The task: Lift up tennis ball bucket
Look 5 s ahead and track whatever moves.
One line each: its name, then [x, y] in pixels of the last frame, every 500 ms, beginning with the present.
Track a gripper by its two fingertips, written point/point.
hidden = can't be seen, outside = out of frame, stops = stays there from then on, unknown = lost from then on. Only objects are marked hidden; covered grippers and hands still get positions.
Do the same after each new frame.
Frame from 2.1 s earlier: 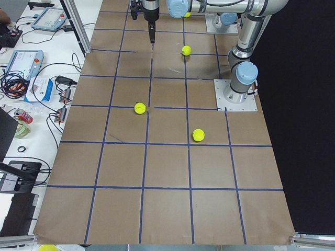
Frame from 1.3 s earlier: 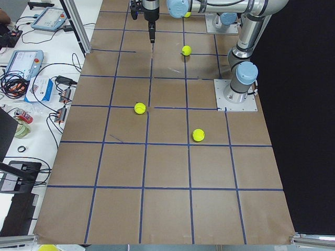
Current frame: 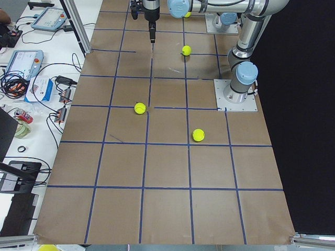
robot's right gripper: outside outside outside outside outside outside [130, 1]/outside [132, 6]/outside [135, 8]/[135, 1] [133, 5]/outside [129, 5]/[127, 1]

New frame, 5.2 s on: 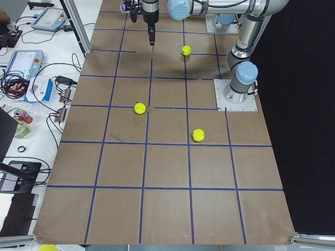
clear tennis ball can: [131, 6] [133, 27] [137, 42] [141, 50] [143, 53] [145, 55] stops
robot's left gripper: [152, 45]/[152, 33] [152, 45]/[152, 33] [152, 45]/[152, 33] [152, 45]/[151, 33] [152, 45]/[151, 34] [151, 48]/[151, 35] [151, 59]/[150, 45] [147, 69]/[146, 55] [145, 68]/[144, 54] [144, 66]/[143, 53] [145, 62]/[144, 54]
robot's right gripper: [128, 13]/[125, 8] [132, 33]/[126, 30] [139, 45]/[132, 43] [146, 56]/[139, 55] [150, 59]/[140, 57] [148, 52]/[136, 49] [146, 29]/[134, 25] [147, 7]/[137, 1] [149, 4]/outside outside outside

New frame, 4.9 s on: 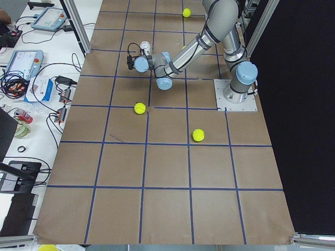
clear tennis ball can: [146, 55] [145, 52] [140, 44] [135, 40] [131, 44] [128, 47] [129, 49] [129, 50] stops
robot's left gripper: [145, 63]/[144, 53] [144, 52]/[143, 51] [139, 37]/[139, 36] [130, 34]/[130, 33] [129, 34]/[129, 34] [131, 37]/[131, 37] [131, 39]/[131, 39] [131, 42]/[131, 41] [128, 42]/[132, 38] [132, 34]/[138, 27] [148, 36]/[151, 27]

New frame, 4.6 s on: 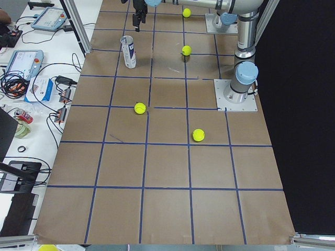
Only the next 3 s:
robot's left gripper: [138, 32]/[143, 24] [150, 37]/[152, 27] [153, 39]/[153, 27] stops

